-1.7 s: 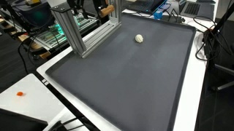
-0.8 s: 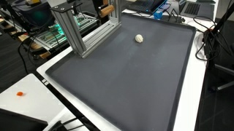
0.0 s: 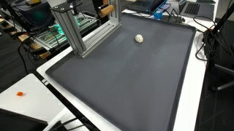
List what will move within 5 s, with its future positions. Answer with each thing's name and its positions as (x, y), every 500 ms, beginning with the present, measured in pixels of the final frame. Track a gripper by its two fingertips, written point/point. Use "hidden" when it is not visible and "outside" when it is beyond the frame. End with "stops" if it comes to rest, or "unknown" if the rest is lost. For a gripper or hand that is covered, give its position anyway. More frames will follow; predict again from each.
wooden dough roller: (106, 8) (106, 8) (106, 8) (106, 8) (106, 8) (106, 8) (106, 8) (107, 8) (117, 7) (127, 7) (135, 15)

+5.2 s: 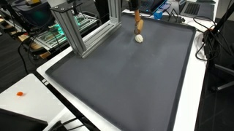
wooden dough roller: (138, 22) (142, 31) (140, 33) (137, 33) (135, 31) (133, 30) (134, 32) (135, 32) (126, 33) (125, 33) (128, 32)
white dough: (139, 39) (139, 39) (137, 39) (133, 39) stops
black robot gripper: (133, 7)/(136, 4) (139, 18)/(142, 15) (139, 21)/(141, 17) (135, 20)/(138, 17) (133, 18)/(135, 15) (130, 17)/(133, 13) (131, 19)/(134, 15) (131, 20)/(134, 16) (124, 21)/(127, 17) (124, 21)/(127, 17) (126, 19)/(129, 16)

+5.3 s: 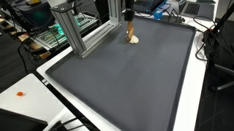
wooden dough roller: (130, 31) (132, 30) (134, 30) (132, 30) (131, 30) (132, 30) (134, 31) (138, 32) (139, 32) (136, 32) (132, 31)
black robot gripper: (128, 17)/(131, 14) (128, 17)/(133, 14) (130, 17)/(136, 15) (129, 17)/(135, 15) (128, 17)/(135, 14) (129, 17)/(135, 14) (131, 18)/(137, 15) (134, 19)/(139, 16) (135, 19)/(139, 16) (132, 19)/(137, 16) (130, 18)/(134, 15)

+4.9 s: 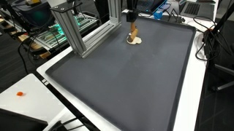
wooden dough roller: (133, 31) (131, 31) (133, 31) (135, 32) (136, 33) (133, 30) (133, 31) (137, 34) (134, 31) (128, 29) (127, 29)
black robot gripper: (130, 18)/(135, 15) (128, 18)/(133, 15) (130, 19)/(135, 16) (131, 19)/(137, 17) (131, 19)/(139, 17) (129, 17)/(137, 15) (130, 17)/(137, 15) (133, 20)/(140, 18) (131, 18)/(137, 16) (126, 17)/(132, 15) (125, 17)/(131, 15)

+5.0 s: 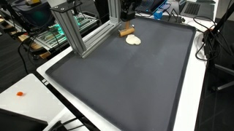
wooden dough roller: (127, 29) (129, 26) (130, 24) (130, 16) (125, 12) (117, 9) (114, 7) (111, 6) (109, 7) (108, 7) (107, 7)
black robot gripper: (125, 17)/(131, 15) (126, 13)/(132, 11) (127, 10)/(133, 8) (125, 2)/(131, 1) outside outside outside outside outside outside outside

